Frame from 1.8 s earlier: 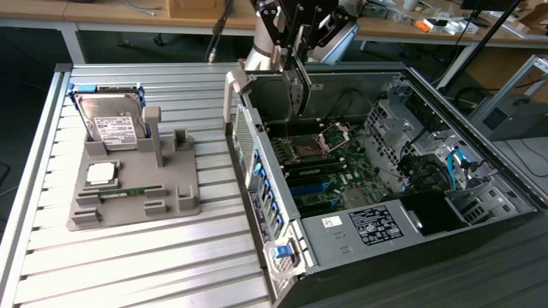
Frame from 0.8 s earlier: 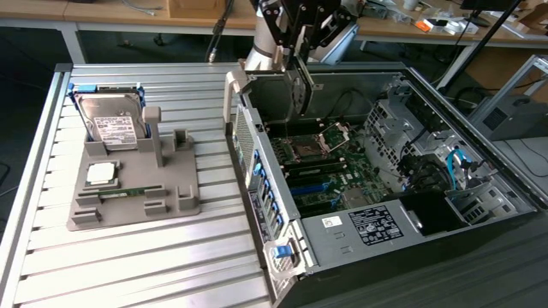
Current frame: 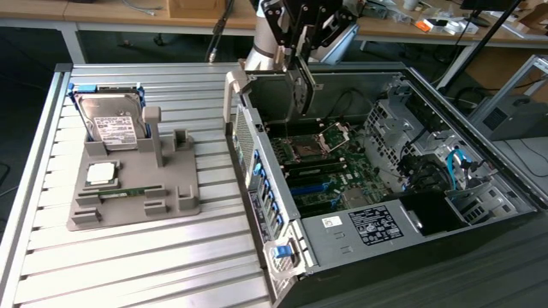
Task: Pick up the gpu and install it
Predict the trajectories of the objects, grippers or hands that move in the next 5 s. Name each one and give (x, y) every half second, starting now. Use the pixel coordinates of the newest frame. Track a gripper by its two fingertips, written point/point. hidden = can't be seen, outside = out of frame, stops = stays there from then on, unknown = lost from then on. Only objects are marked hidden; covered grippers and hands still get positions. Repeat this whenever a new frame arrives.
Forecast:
graphics card: (298, 81) (299, 81) (300, 81) (301, 81) (302, 81) (304, 81) (305, 81) (308, 81) (311, 80) stops
gripper: (300, 66)/(290, 65) (301, 66)/(291, 65) (301, 66)/(291, 65) (302, 66)/(292, 65) (303, 66)/(293, 65) (305, 66)/(294, 65) (306, 66)/(296, 65) (309, 66)/(299, 66) (311, 66)/(301, 66) (314, 66)/(304, 66) (316, 66)/(307, 66)

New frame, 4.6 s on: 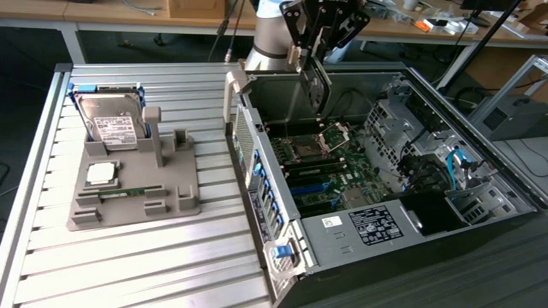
graphics card: (313, 80) (315, 81) (317, 81) (319, 81) (320, 81) (321, 82) (322, 82) (324, 83) (326, 84) stops
gripper: (315, 66)/(305, 66) (317, 66)/(307, 66) (318, 67)/(308, 67) (320, 67)/(310, 67) (321, 67)/(311, 67) (322, 68)/(313, 68) (323, 68)/(314, 68) (325, 69)/(315, 68) (327, 69)/(318, 69) (330, 70)/(321, 70) (332, 72)/(322, 71)

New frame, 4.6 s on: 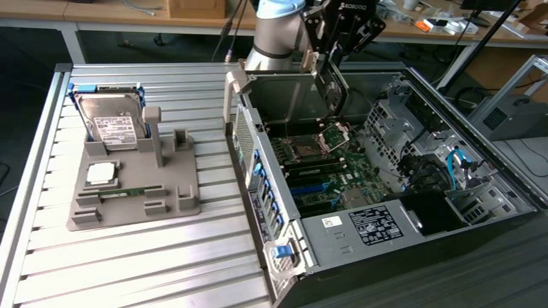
gripper: (331, 70)/(321, 70) (332, 72)/(323, 72) (333, 74)/(324, 74) (334, 75)/(325, 75) (334, 76)/(325, 76) (334, 77)/(325, 77) stops

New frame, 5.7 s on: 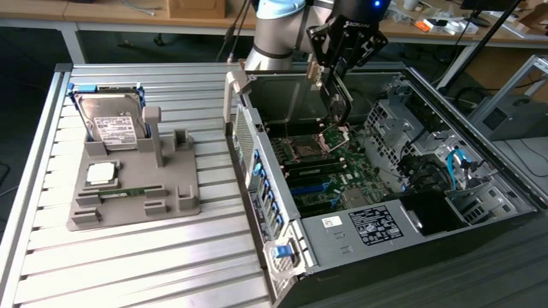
graphics card: (333, 92) (333, 93) (334, 95) (336, 96) (337, 98) (339, 99) (341, 100) stops
gripper: (335, 82)/(326, 82) (335, 83)/(326, 83) (335, 85)/(326, 85) (337, 86)/(328, 86) (340, 88)/(331, 88) (341, 89)/(333, 89) (342, 90)/(334, 90) stops

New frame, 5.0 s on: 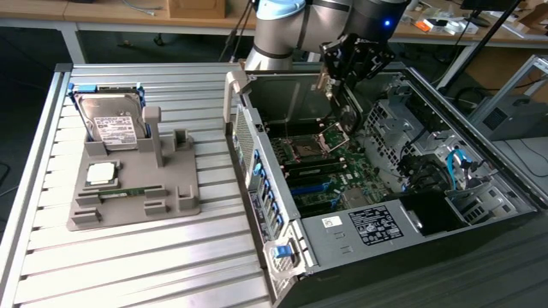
graphics card: (343, 103) (344, 103) (345, 104) (347, 105) (348, 105) (350, 107) (351, 108) (352, 109) stops
gripper: (345, 93)/(337, 93) (346, 94)/(338, 94) (347, 95)/(339, 95) (350, 96)/(341, 96) (351, 97)/(343, 97) (353, 98)/(345, 98) (354, 99)/(346, 99) (355, 100)/(347, 100) (356, 101)/(348, 101) stops

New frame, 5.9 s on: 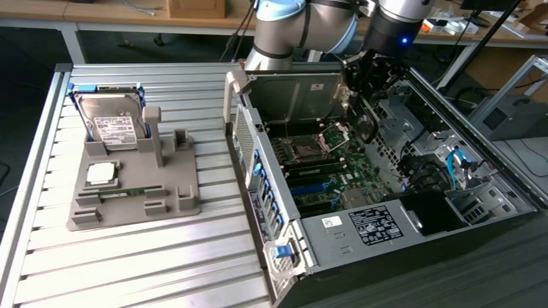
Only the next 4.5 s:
graphics card: (358, 113) (360, 114) (361, 115) (361, 117) (362, 118) (364, 121) stops
gripper: (361, 104)/(353, 104) (363, 104)/(355, 105) (364, 105)/(356, 105) (364, 107)/(356, 107) (365, 109)/(357, 110) (365, 112)/(358, 112) stops

